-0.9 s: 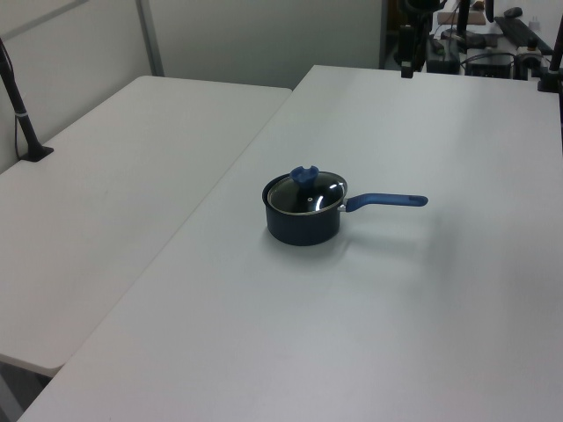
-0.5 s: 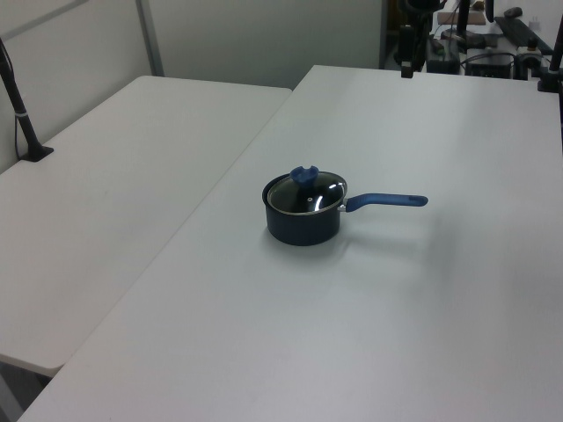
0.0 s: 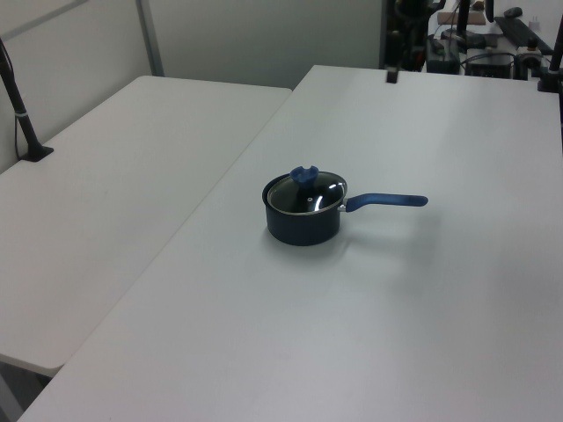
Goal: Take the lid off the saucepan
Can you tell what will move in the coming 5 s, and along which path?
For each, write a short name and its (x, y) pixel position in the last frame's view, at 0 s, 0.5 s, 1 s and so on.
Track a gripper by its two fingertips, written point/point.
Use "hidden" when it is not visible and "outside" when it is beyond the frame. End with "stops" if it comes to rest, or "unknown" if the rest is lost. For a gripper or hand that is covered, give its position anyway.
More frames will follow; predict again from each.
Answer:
glass lid with blue knob: (307, 192) (307, 192) (307, 192) (307, 191) (305, 189) (316, 172) (367, 146) (407, 176) (405, 194) stops
gripper: (403, 65)/(392, 83) (344, 121)/(334, 141) (314, 160)/(301, 180) (314, 167)/(302, 187) (306, 171)/(298, 186) (305, 148)/(298, 161) (370, 125)/(367, 138) (405, 163)/(404, 177) (406, 178)/(405, 192) (414, 173)/(412, 194) (414, 112)/(410, 133)

